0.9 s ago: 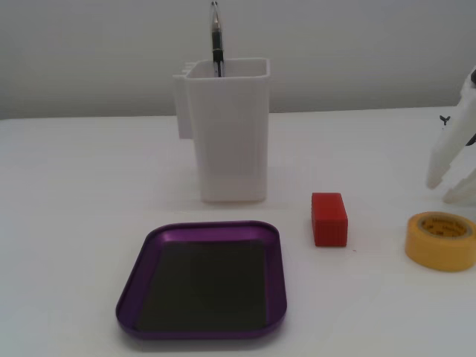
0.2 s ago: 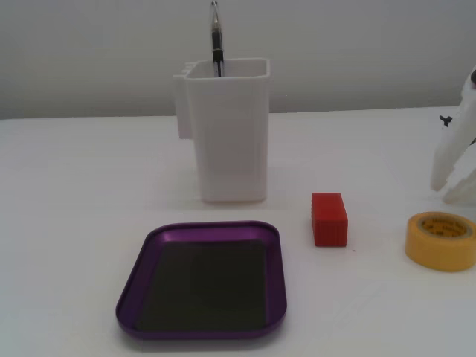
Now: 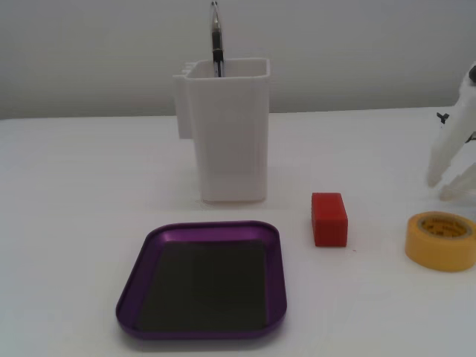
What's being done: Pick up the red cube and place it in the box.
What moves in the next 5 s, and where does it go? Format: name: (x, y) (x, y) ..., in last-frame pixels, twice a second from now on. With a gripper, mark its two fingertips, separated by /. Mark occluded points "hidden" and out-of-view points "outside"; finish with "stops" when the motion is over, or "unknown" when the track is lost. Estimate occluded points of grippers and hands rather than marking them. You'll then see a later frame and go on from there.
red block: (329, 219) (329, 219) (329, 219) (329, 219) (331, 219) (342, 219) (358, 181) (338, 171) (247, 195) (225, 212) (239, 225)
white robot gripper: (431, 185)/(441, 198) (406, 105)/(414, 118) (326, 158)/(390, 173) (310, 188)/(373, 199) (300, 212)/(360, 221) (318, 215)/(364, 219) (331, 176)/(379, 176) (304, 163)/(363, 161) (219, 191)/(278, 193) (203, 205)/(250, 219) (217, 219)/(264, 231)

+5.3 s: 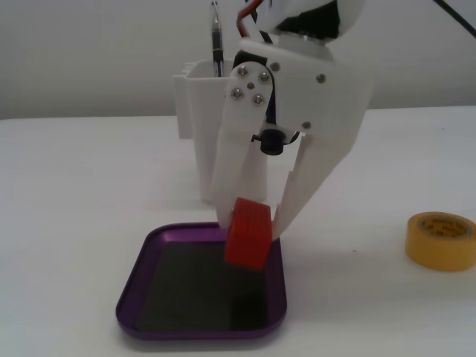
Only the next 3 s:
red block: (248, 234) (257, 267) (247, 269) stops
purple square tray: (204, 279) (213, 278) stops
white robot gripper: (225, 227)/(273, 238) (229, 256)/(281, 264) (202, 208)/(271, 221) outside (399, 57)/(463, 93) (415, 100)/(467, 130) (442, 172)/(473, 192)

